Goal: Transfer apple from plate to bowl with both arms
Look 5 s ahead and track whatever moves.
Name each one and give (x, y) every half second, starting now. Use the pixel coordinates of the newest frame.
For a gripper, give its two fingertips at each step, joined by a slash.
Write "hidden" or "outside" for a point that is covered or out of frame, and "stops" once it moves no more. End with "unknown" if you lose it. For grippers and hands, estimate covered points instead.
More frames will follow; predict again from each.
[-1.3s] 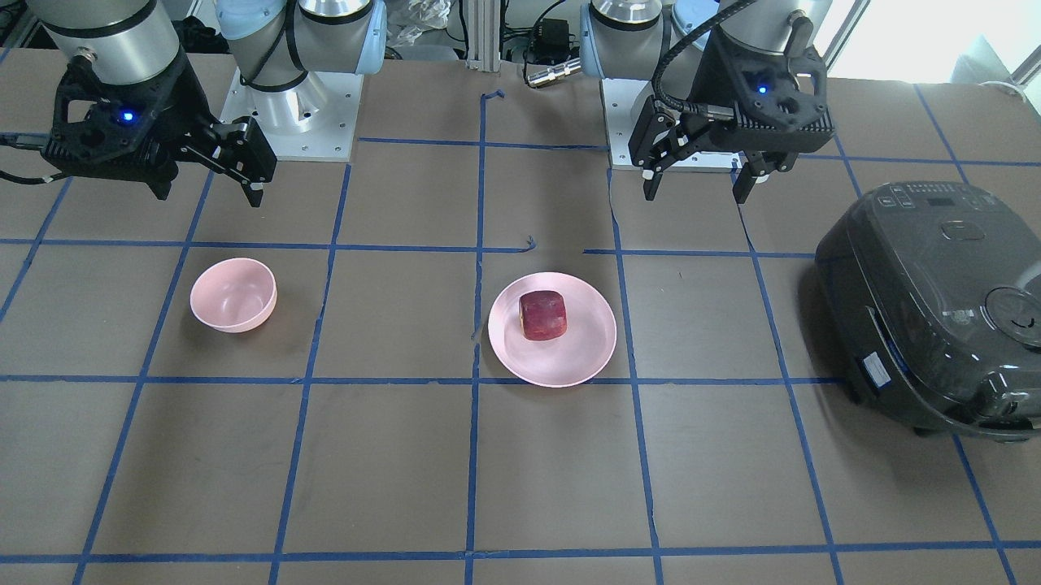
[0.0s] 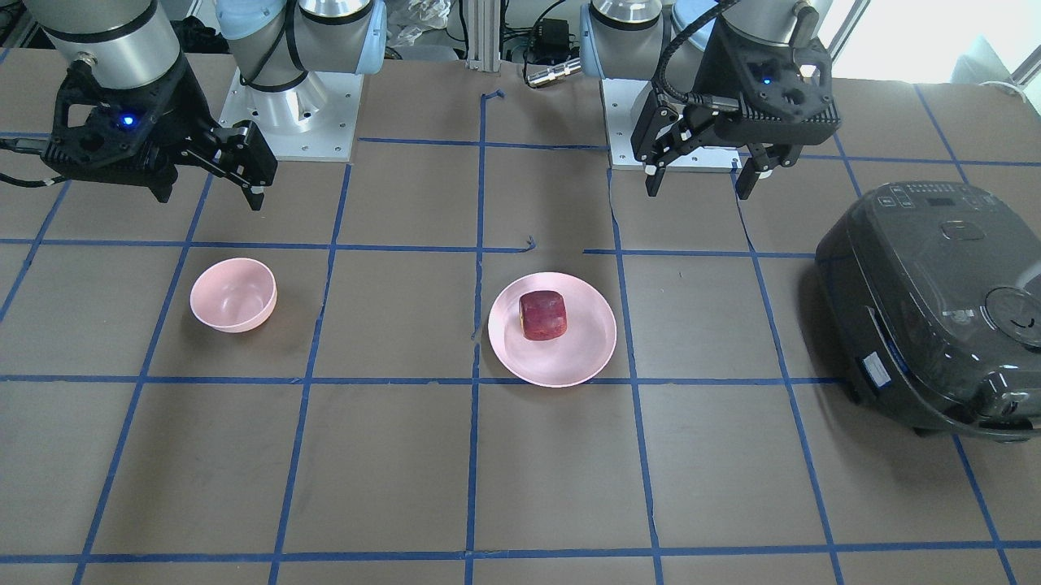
dark red apple: (543, 315) (543, 315) (543, 315) (543, 315) (543, 315) (543, 315) (543, 315) (546, 317) (553, 321) (560, 325) (564, 330)
small pink bowl: (233, 294) (233, 294) (233, 294) (233, 294) (233, 294) (233, 294) (233, 294) (235, 295) (242, 298) (249, 301) (279, 304)
robot's left gripper: (738, 195)/(656, 192) (741, 193)/(659, 190) (742, 192)/(659, 191) (731, 206)/(651, 207) (649, 243)/(580, 254) (589, 289)/(530, 301) (572, 308)/(518, 320) (564, 318)/(523, 325) (573, 331)/(529, 337) (595, 329)/(547, 338) (594, 325)/(546, 336)
robot's right gripper: (256, 204)/(172, 197) (254, 207)/(170, 199) (249, 216)/(164, 209) (248, 217)/(163, 210) (250, 238)/(168, 231) (228, 277)/(157, 272) (216, 295)/(152, 299) (222, 297)/(165, 302) (230, 298)/(191, 302) (212, 303)/(207, 303) (247, 309)/(244, 309)

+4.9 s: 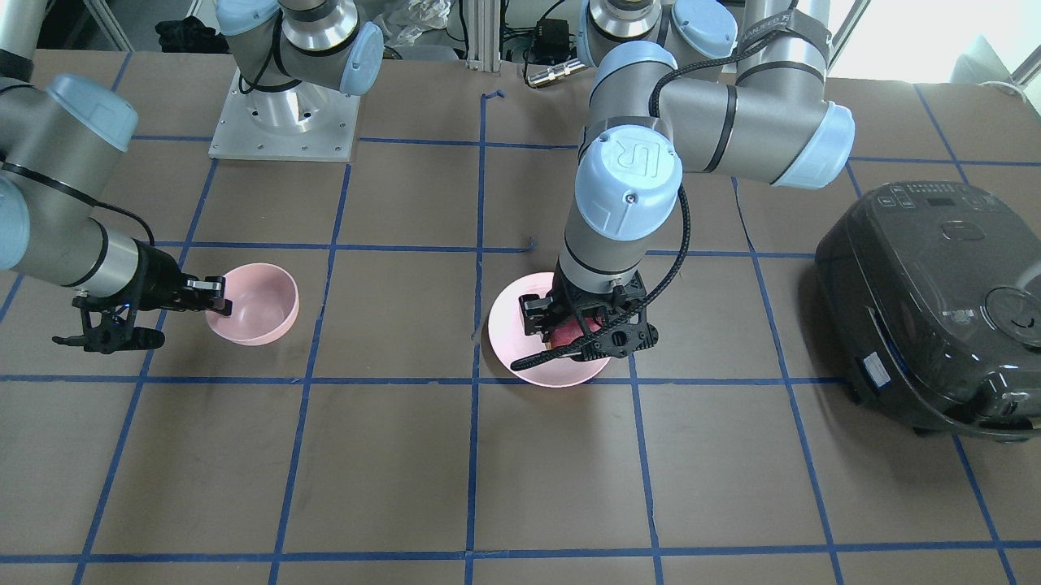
dark red apple: (566, 328) (559, 334) (515, 320) (467, 303) (447, 305) (429, 308) (413, 310) stops
small pink bowl: (254, 304) (356, 305) (385, 307) (405, 309) stops
robot's left gripper: (595, 326)/(547, 336) (582, 322)/(536, 337) (531, 307)/(489, 328) (475, 286)/(435, 310) (439, 278)/(399, 300) (427, 288)/(389, 310) (427, 295)/(391, 317) (434, 293)/(384, 320) (474, 301)/(413, 323) (556, 224)/(476, 227) (645, 204)/(559, 198)
robot's right gripper: (229, 308)/(225, 308) (328, 310)/(325, 310) (375, 304)/(372, 304) (371, 314)/(349, 315) (296, 317)/(234, 316) (253, 303)/(188, 300) (248, 298)/(181, 295) (245, 294)/(177, 291) (225, 266)/(152, 260) (220, 228)/(142, 217) (253, 220)/(175, 208)

